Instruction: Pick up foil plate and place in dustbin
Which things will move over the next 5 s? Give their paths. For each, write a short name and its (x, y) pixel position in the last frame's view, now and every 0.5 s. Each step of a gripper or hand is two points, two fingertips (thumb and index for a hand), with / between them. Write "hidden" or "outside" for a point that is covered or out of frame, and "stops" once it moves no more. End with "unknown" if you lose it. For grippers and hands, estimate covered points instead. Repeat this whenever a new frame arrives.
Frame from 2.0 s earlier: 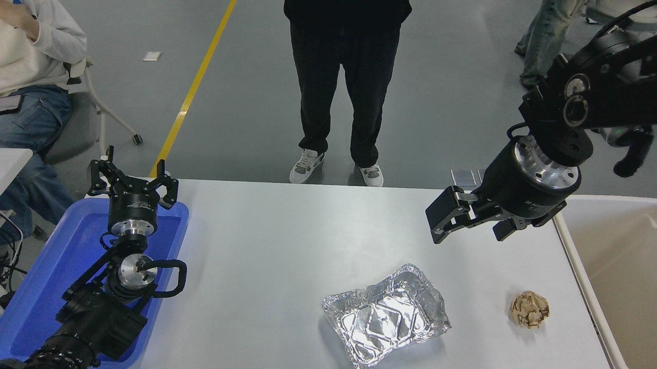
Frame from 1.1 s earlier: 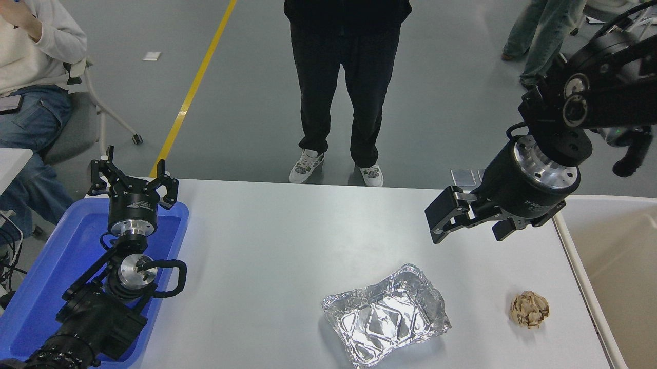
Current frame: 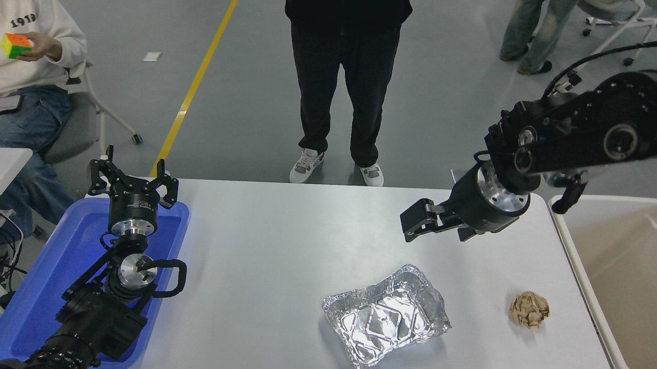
aluminium foil tray: (386, 315) (386, 315) (386, 315) (386, 315) (386, 315) (386, 315) (385, 307) (389, 302) (406, 268) (422, 227) (463, 180)
seated person's hand: (23, 36)/(17, 51) (5, 47)/(7, 67) (2, 50)/(0, 66) (13, 71)/(10, 89) (14, 84)/(9, 103) (10, 89)/(2, 104) stops
robot's right gripper: (412, 234)/(462, 235) (409, 254)/(453, 254) (411, 277)/(452, 276) (413, 287)/(451, 285) (415, 290)/(446, 288) (421, 291)/(436, 289) (430, 291)/(430, 291) (437, 291)/(437, 291) (458, 259)/(458, 259) (478, 214)/(478, 214) (519, 181)/(519, 181)

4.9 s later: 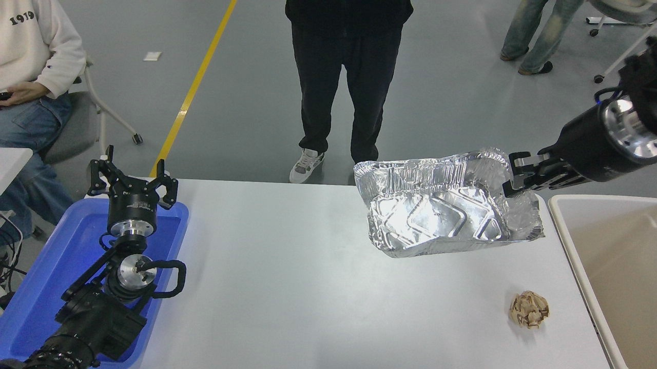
aluminium foil tray: (448, 203) (527, 90) (650, 62) (656, 143) (655, 218) hidden hidden hidden hidden hidden hidden
robot's right gripper: (510, 190)/(510, 190) (590, 103)/(590, 103) outside outside outside outside outside outside (577, 123)/(596, 160) (537, 114)/(578, 134) (499, 133)/(548, 139)

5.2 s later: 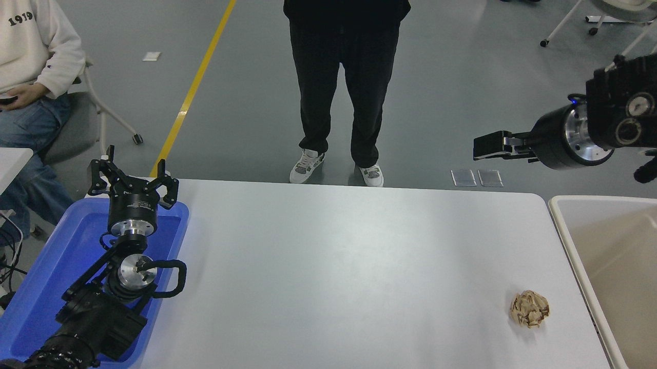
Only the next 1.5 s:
robot's right gripper: (482, 150)/(532, 153) (453, 206)/(506, 206) (444, 230)/(499, 235) (440, 227)/(494, 233)

